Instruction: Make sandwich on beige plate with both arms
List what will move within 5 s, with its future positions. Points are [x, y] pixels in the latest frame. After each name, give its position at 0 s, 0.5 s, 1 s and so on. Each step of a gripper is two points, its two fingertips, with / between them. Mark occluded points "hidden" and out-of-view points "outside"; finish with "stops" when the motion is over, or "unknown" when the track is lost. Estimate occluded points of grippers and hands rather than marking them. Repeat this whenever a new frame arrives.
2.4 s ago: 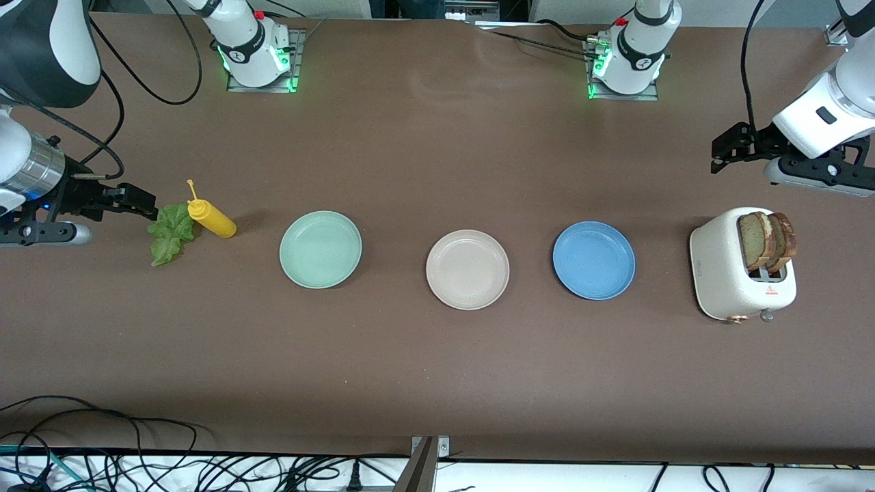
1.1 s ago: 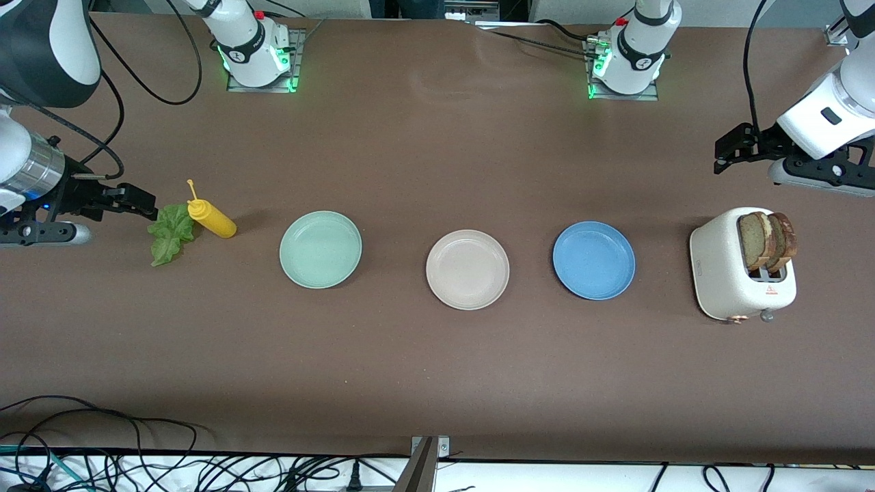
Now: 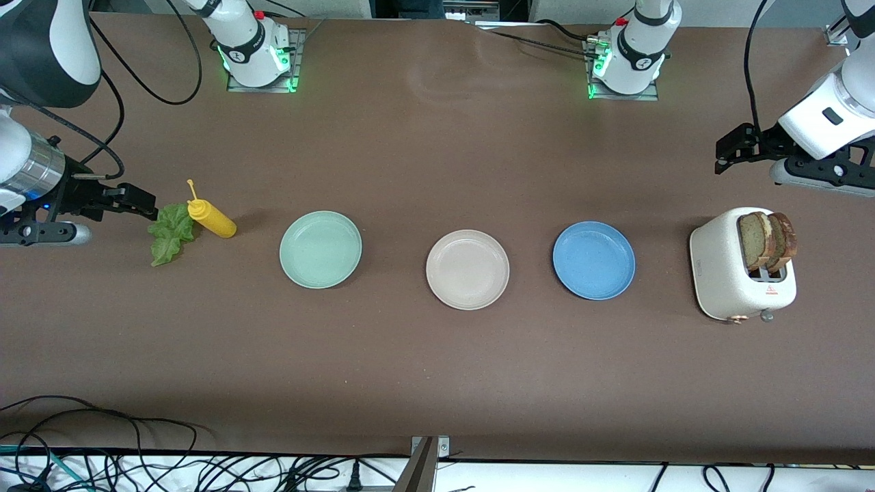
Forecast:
bread slice: [753, 241] [753, 241] [753, 241] [753, 241] [753, 241] [753, 241] [753, 241] [753, 241] [752, 241] [738, 237] [720, 233]
robot's left gripper: [719, 169]/[774, 178] [719, 169]/[774, 178] [723, 176]/[776, 185] [736, 187]/[787, 193] [748, 221]/[795, 224] [749, 234]/[791, 237] [741, 237]/[782, 239] [742, 239]/[772, 241] [757, 239]/[764, 240] [780, 223]/[785, 224] [757, 215]/[762, 216]

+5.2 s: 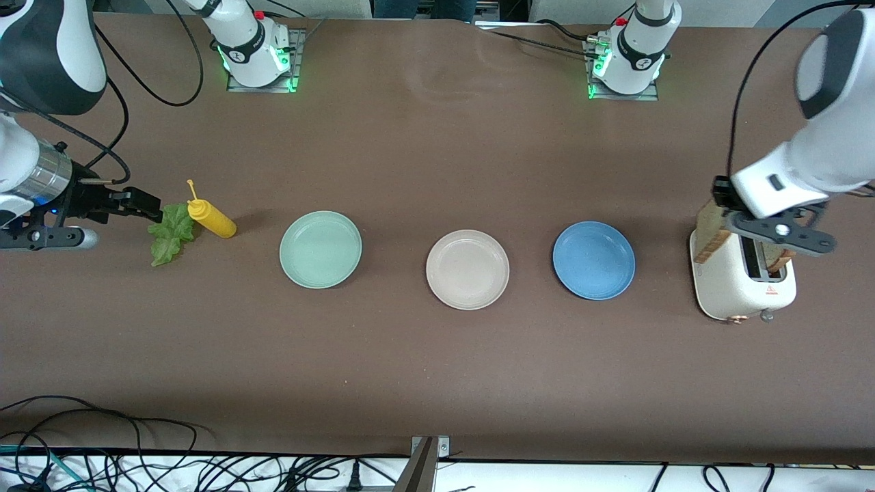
bread slice: [712, 231] [620, 241] [528, 251] [488, 258] [479, 263] [469, 269] stops
robot's left gripper: [724, 211]/[729, 213] [606, 206]/[611, 208] [529, 244]/[532, 245] [483, 258]/[486, 258] [475, 263]/[478, 264] [477, 263]/[492, 271] [494, 261]/[517, 275] [541, 254]/[571, 271] [622, 240]/[664, 258] [669, 194]/[723, 208] [693, 203]/[748, 211]
robot's right gripper: [107, 219]/[157, 218] [107, 219]/[157, 218] [107, 219]/[157, 218] [108, 220]/[157, 219] [108, 220]/[157, 219] [108, 220]/[157, 219] [105, 220]/[155, 219] [66, 224]/[114, 227] [91, 242]/[131, 244] [124, 238]/[160, 240] [146, 235]/[180, 238]

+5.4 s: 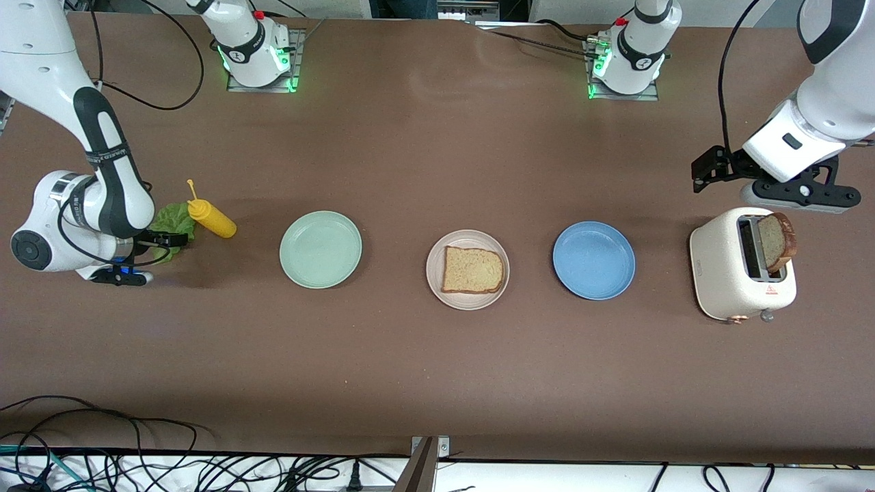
green lettuce leaf: [171, 230] [169, 223] [165, 223] [152, 206] [147, 189] [284, 192] [400, 222] [439, 241] [454, 251] [470, 262] [472, 265]
robot's right gripper: [149, 234]/[183, 237] [163, 234]/[178, 236] [166, 237]/[168, 237] [127, 224]/[129, 224] [146, 208]/[148, 208] [269, 211]/[271, 212] [383, 242]/[384, 243] [437, 274]/[438, 275] [457, 272]/[458, 273] stops

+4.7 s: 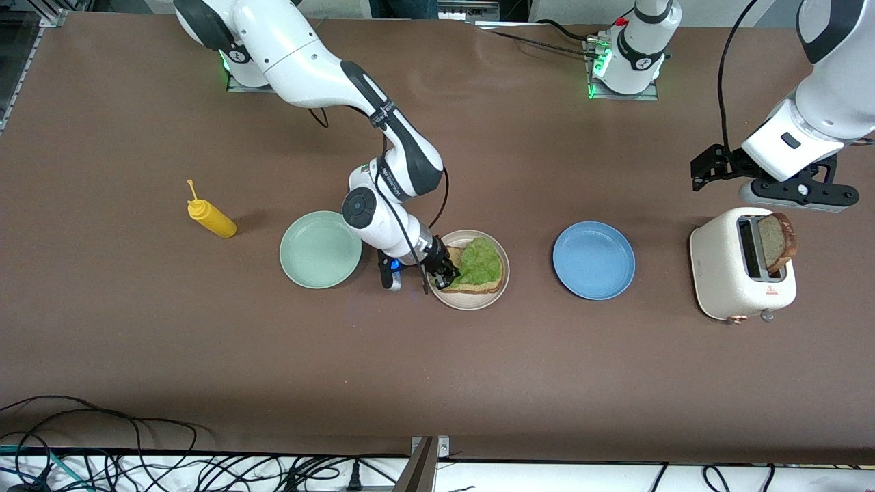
robot's right gripper: [455, 273]/[456, 274] [455, 269]/[457, 281] [454, 253]/[462, 287] [395, 242]/[413, 279] [289, 207]/[328, 233] [164, 206]/[216, 218] [125, 223]/[178, 223] [113, 231]/[160, 221] [114, 234]/[142, 207] [126, 231]/[138, 195] [153, 237]/[157, 200]

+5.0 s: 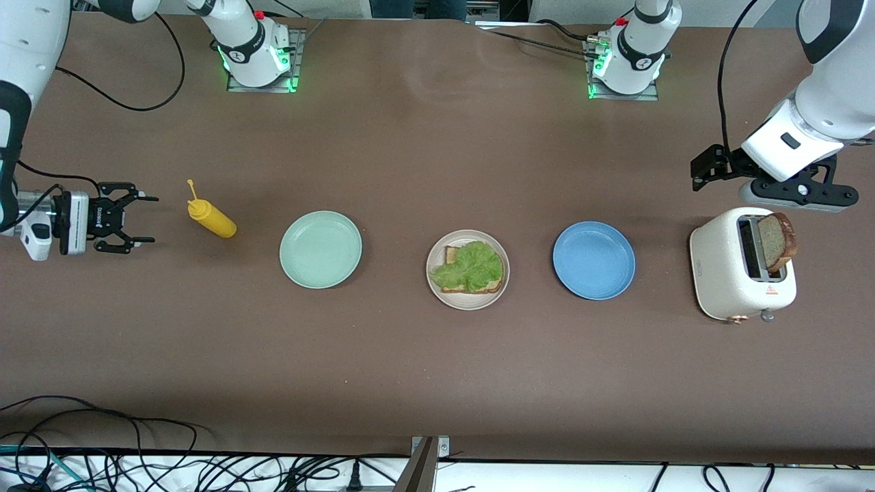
yellow mustard bottle: [212, 217] [212, 217] [212, 217] [213, 220] [217, 232] [237, 261] [288, 278] [350, 287] [386, 294] [400, 282] [405, 279]
robot's right gripper: [153, 237]/[157, 200] [187, 244]/[187, 208] [204, 244]/[203, 209] [222, 247]/[221, 213] [234, 243]/[234, 226] [247, 278]/[247, 261] [273, 301]/[273, 285] [329, 304]/[331, 288] [349, 306]/[354, 291] [370, 293]/[372, 280] [376, 290]/[375, 278]

